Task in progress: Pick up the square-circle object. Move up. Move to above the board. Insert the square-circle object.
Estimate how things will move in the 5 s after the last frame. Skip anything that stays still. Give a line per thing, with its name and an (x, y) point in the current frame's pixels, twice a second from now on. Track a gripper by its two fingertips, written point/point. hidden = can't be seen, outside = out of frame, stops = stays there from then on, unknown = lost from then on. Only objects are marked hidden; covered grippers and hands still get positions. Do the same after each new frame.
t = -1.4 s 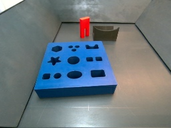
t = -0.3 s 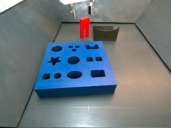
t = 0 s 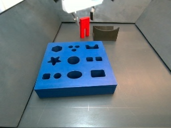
red two-pronged square-circle peg: (85, 27) (85, 27) (85, 27) (85, 27) (85, 26) (85, 22) (86, 12) (86, 2) (86, 1) hidden hidden
gripper: (92, 20)/(79, 25) (92, 22)/(80, 27) (89, 25)/(83, 27) (89, 25)/(84, 28) (88, 25)/(83, 27) (89, 20)/(83, 22) (90, 11)/(84, 13) outside outside outside outside

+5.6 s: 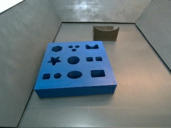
red two-pronged square-circle peg: hidden (80, 1) (75, 5) (57, 27) (50, 44) (49, 51) (48, 56) (48, 59) (48, 61) (45, 62) (47, 64)
gripper: outside outside outside/(66, 1) (65, 29)/(48, 31) (60, 42)/(44, 44) (59, 51)/(44, 53) (57, 55)/(43, 57) (57, 59)/(42, 61) (57, 61)/(42, 63) (53, 62)/(39, 63) (55, 64)/(41, 65)

